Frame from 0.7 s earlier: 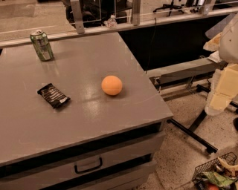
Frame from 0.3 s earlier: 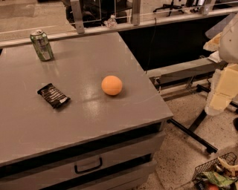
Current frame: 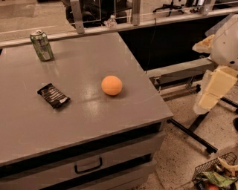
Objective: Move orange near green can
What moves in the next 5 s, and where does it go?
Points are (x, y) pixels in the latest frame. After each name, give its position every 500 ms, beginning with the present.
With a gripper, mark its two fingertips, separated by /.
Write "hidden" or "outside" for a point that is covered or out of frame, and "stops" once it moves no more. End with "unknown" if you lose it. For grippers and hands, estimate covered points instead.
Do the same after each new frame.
orange: (112, 85) (112, 85) (112, 85) (112, 85) (112, 85) (112, 85) (112, 85) (112, 85) (112, 85) (112, 85) (110, 76)
robot gripper: (198, 111)/(194, 48) (181, 111)/(177, 51) (168, 109)/(166, 52) (158, 106)/(158, 52) (148, 104)/(151, 53) (139, 102)/(143, 55) (131, 103)/(135, 57) (123, 103)/(128, 59) (115, 99)/(118, 66) (109, 94)/(110, 73) (107, 83)/(109, 66)

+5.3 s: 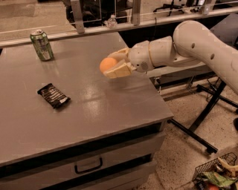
orange: (109, 67) (105, 51) (93, 43) (81, 44) (70, 46) (68, 46) (65, 47) (61, 49) (59, 52) (56, 55) (55, 56)
robot gripper: (105, 74)/(109, 57) (99, 58)/(105, 42) (89, 50)/(95, 35) (76, 51)/(83, 36) (65, 53)/(71, 38) (63, 53)/(70, 38) (59, 52)/(67, 38) (55, 54)/(64, 41) (53, 56)/(62, 43) (50, 62)/(61, 45) (47, 69)/(67, 40)

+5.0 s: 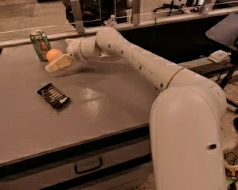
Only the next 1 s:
robot gripper: (47, 69)/(67, 40) (51, 70)/(72, 40) (61, 71)/(84, 40)

